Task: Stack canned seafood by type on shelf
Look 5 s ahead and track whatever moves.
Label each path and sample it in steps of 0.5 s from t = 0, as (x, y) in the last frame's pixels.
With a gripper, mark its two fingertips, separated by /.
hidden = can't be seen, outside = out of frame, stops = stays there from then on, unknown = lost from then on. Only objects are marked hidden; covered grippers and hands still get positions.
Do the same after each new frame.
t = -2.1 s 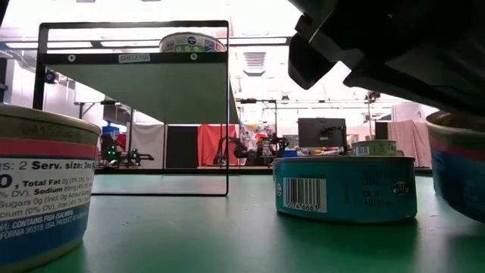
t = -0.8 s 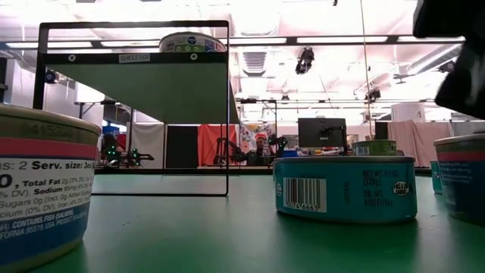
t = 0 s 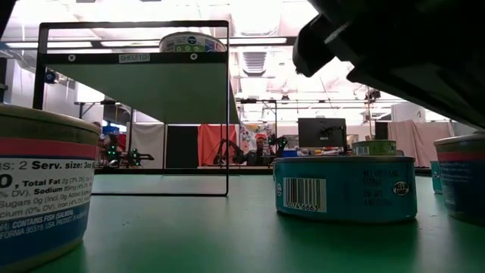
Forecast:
blue and pink salmon can: (479, 179) (471, 178) (468, 174) (466, 173) (464, 171) (463, 170) (467, 147) (451, 94) (391, 42) (321, 28) (268, 28)
robot's right gripper: outside outside outside outside outside outside outside outside outside/(388, 40) (338, 8)/(333, 36) (272, 12)/(272, 34)

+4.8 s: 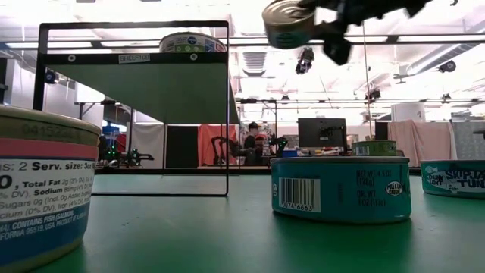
blue and pink salmon can: (289, 24) (236, 35) (229, 73) (225, 83) (221, 86) (221, 86) hidden hidden hidden hidden hidden
robot's right gripper: (295, 8)/(294, 31) (242, 20)/(243, 42) (229, 61)/(233, 79) (223, 74)/(228, 91) (221, 70)/(229, 96) (218, 63)/(225, 89) (219, 69)/(227, 94) (223, 74)/(231, 99) (230, 92)/(241, 111) (244, 89)/(257, 103) (233, 59)/(239, 65)

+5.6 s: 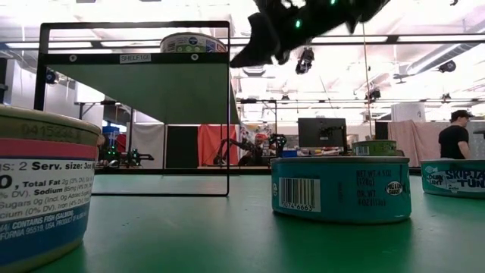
robot's right gripper: (232, 68)/(232, 69) (220, 82)/(220, 82) (221, 84)/(221, 84) (222, 96)/(222, 96) (219, 92)/(219, 92) (211, 74)/(211, 74) (212, 95)/(212, 95) (214, 96)/(214, 96) (215, 72)/(215, 72) (244, 37)/(244, 37) outside

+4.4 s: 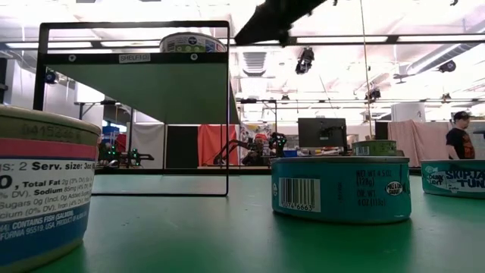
robot's right gripper: (237, 42)/(237, 42) (262, 3)/(262, 3) outside outside outside outside outside outside (326, 5)/(326, 5) (324, 4)/(324, 4) (322, 7)/(322, 8)

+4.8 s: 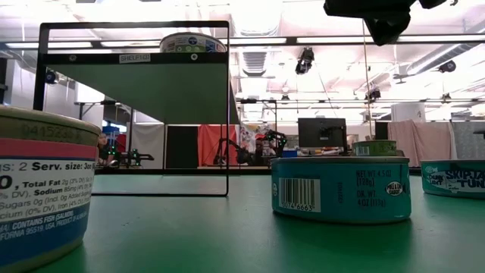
robot's right gripper: (324, 5)/(324, 5) (324, 6)/(324, 7) outside (354, 30)/(354, 30) (357, 40)/(357, 40) (357, 39)/(356, 39) (355, 36)/(355, 36) (356, 36)/(356, 36) (350, 8)/(350, 8) outside outside

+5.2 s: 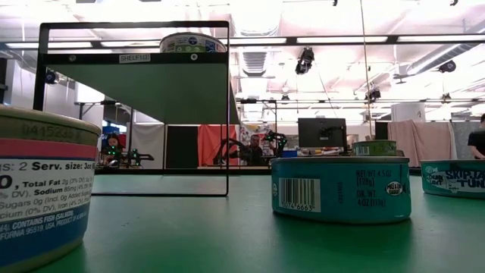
robot's right gripper: outside outside outside (343, 6)/(343, 6) (343, 6)/(343, 6) (344, 6)/(343, 6) (346, 8)/(346, 8) (351, 9)/(351, 9) outside outside outside

